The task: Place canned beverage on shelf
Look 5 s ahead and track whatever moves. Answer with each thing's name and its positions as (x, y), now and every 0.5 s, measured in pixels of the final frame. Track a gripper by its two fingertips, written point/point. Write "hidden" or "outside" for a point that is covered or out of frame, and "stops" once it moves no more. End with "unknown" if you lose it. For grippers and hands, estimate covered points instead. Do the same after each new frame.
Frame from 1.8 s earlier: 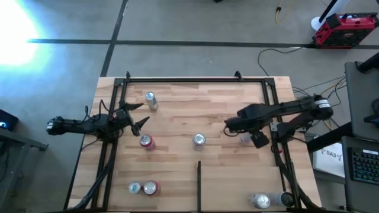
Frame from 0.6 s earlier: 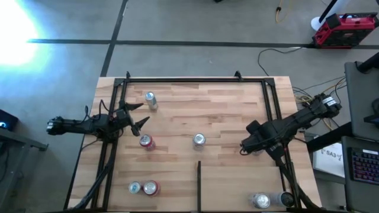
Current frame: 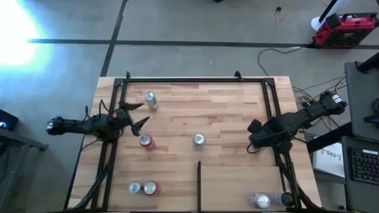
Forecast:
white can with black lid: (261, 146) (261, 146) (261, 146) (260, 146) (260, 147) (259, 147) (261, 148) (264, 152) (269, 164) (274, 174) (278, 176)
robot's right gripper: (258, 137)/(271, 146) (260, 139)/(273, 136) (259, 142)/(270, 136) (256, 143)/(267, 138) (258, 145)/(270, 140) (258, 147)/(270, 143) (258, 148)/(268, 146) (263, 148)/(274, 149) (270, 161)/(282, 163) (272, 173)/(285, 175) (282, 176)/(295, 177)

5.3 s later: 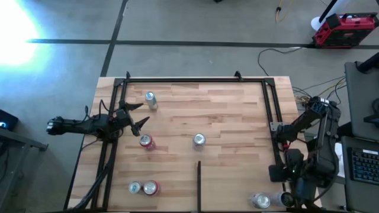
robot's right gripper: (281, 177)/(294, 177) (280, 181)/(292, 180) (279, 183)/(291, 181) (278, 183)/(290, 181) (278, 183)/(289, 181) (277, 183)/(290, 180) (276, 183)/(291, 179) (275, 179)/(292, 176) (253, 158)/(266, 154) (222, 143)/(234, 136) (198, 140)/(208, 130)

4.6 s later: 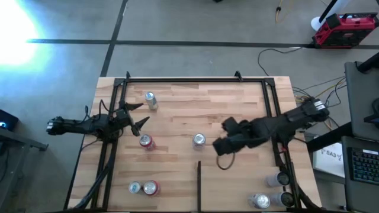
silver beverage can: (199, 141) (199, 141) (199, 141) hidden hidden hidden hidden (243, 152) (255, 164) (256, 170) (255, 172)
robot's right gripper: (216, 142)/(227, 134) (196, 140)/(206, 130) (193, 142)/(202, 131) (194, 144)/(202, 133) (194, 145)/(202, 135) (196, 143)/(204, 136) (214, 139)/(225, 133) (239, 158)/(250, 154) (249, 169)/(261, 164) (252, 176)/(263, 170) (251, 176)/(261, 170)

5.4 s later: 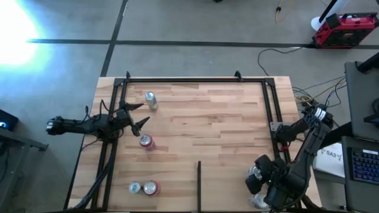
robot's right gripper: (250, 178)/(260, 171) (248, 180)/(258, 172) (247, 181)/(258, 170) (249, 183)/(261, 171) (250, 185)/(261, 172) (248, 185)/(258, 171) (246, 182)/(255, 174) (248, 178)/(259, 173) (251, 178)/(264, 177) (253, 180)/(267, 180) (253, 182)/(268, 181)

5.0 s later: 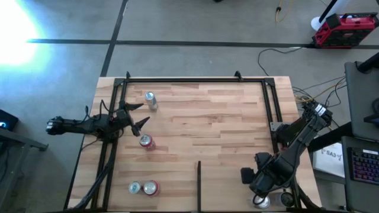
robot's right gripper: (253, 181)/(268, 181) (253, 182)/(267, 181) (251, 182)/(265, 179) (252, 182)/(266, 179) (252, 183)/(266, 179) (249, 181)/(266, 175) (247, 159)/(261, 151) (227, 145)/(235, 126) (228, 119)/(242, 106) (229, 106)/(237, 94) (231, 118)/(235, 104)

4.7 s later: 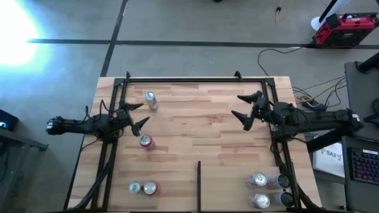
robot's left gripper: (144, 104)/(150, 116) (144, 104)/(150, 116) (144, 104)/(150, 116) (144, 104)/(150, 116) (144, 105)/(150, 118) (132, 93)/(140, 99) (140, 90)/(149, 89) (145, 102)/(158, 95) (148, 108)/(159, 98) (147, 104)/(154, 93) (149, 106)/(155, 95)
robot's right gripper: (231, 111)/(236, 97) (231, 120)/(234, 108) (231, 121)/(234, 113) stops

